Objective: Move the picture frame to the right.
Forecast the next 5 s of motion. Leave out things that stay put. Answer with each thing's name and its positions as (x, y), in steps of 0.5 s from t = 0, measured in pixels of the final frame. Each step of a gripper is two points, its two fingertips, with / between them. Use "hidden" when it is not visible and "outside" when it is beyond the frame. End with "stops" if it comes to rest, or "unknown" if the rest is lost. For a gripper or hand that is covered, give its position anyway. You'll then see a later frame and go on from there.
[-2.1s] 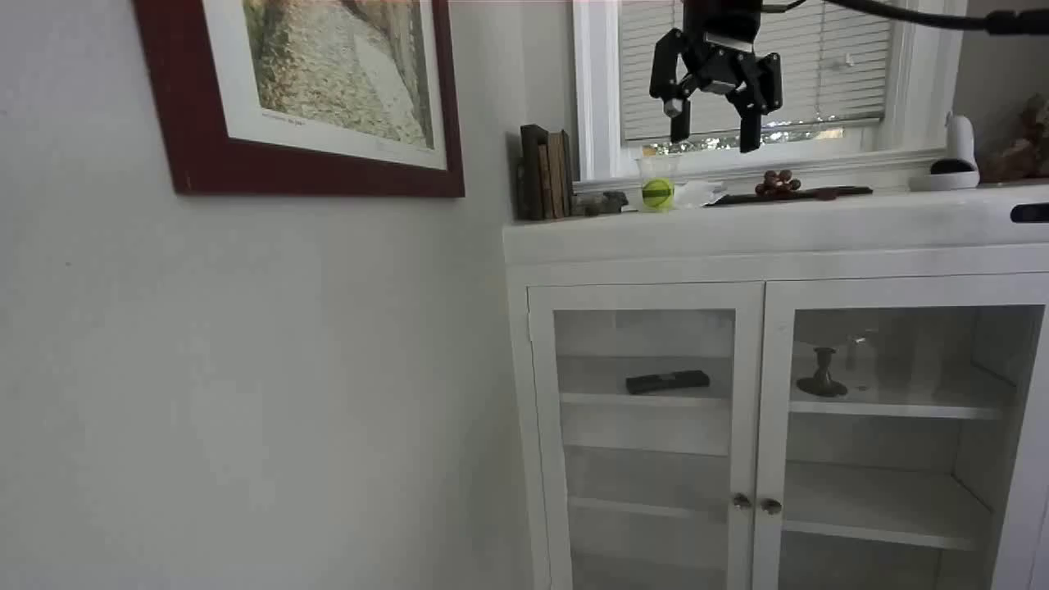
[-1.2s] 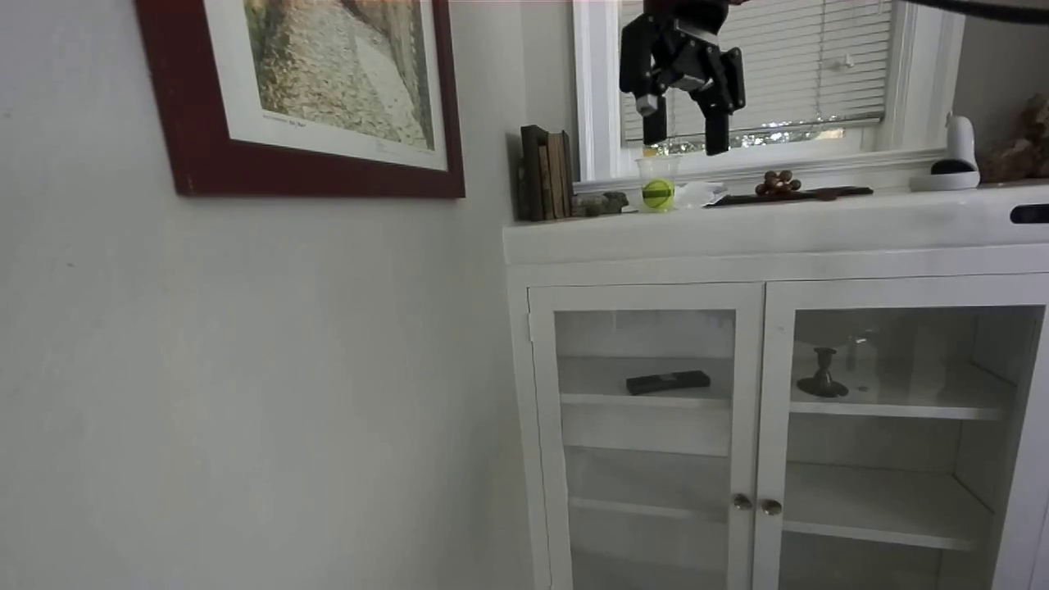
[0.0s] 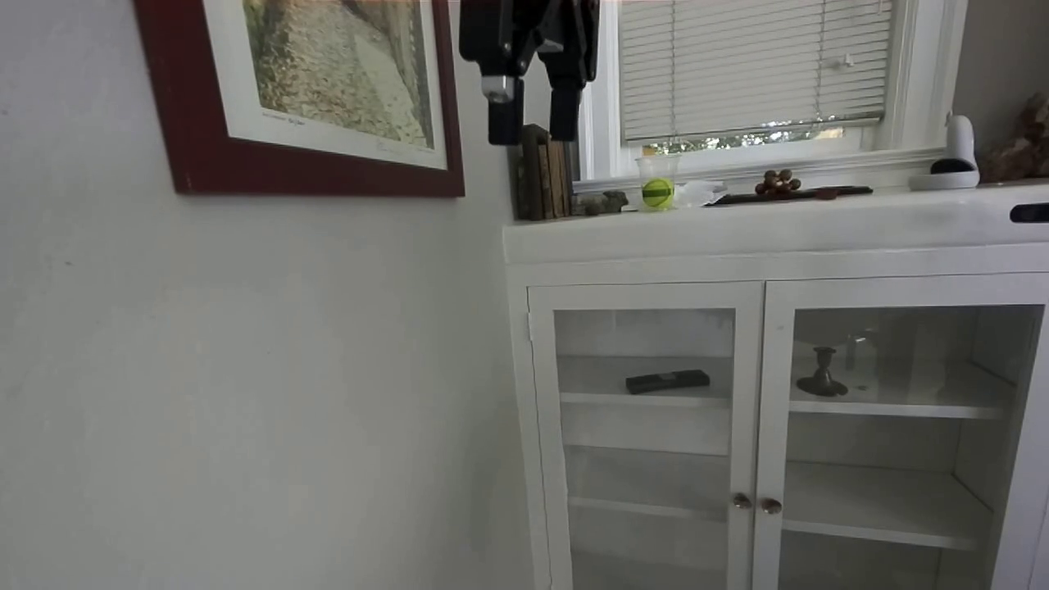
gripper: (561, 140)/(508, 144) (442, 143)/(357, 126) (348, 201)/(225, 175) (318, 182)/(186, 152) (305, 178)/(170, 145) (276, 196)/(123, 152) (272, 202)/(120, 146) (243, 209)/(77, 137) (244, 218)/(78, 146) stops

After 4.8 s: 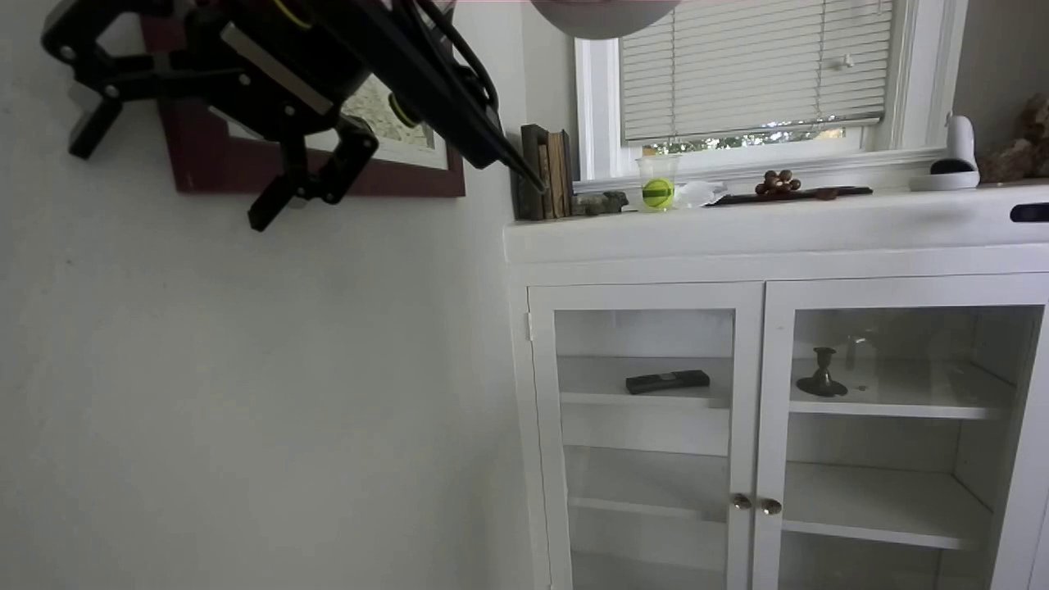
red wooden picture frame: (305, 95) (305, 95) (305, 95) (305, 95) (305, 95) (305, 95) (306, 95) (311, 95) (321, 96) stops
gripper: (246, 218)/(83, 148) (248, 218)/(86, 148) (238, 201)/(73, 126) (259, 197)/(110, 125) (257, 192)/(108, 114) (269, 203)/(128, 129) (257, 215)/(117, 137) (289, 218)/(169, 143) (320, 223)/(216, 154) (323, 230)/(221, 156) (337, 226)/(228, 145)

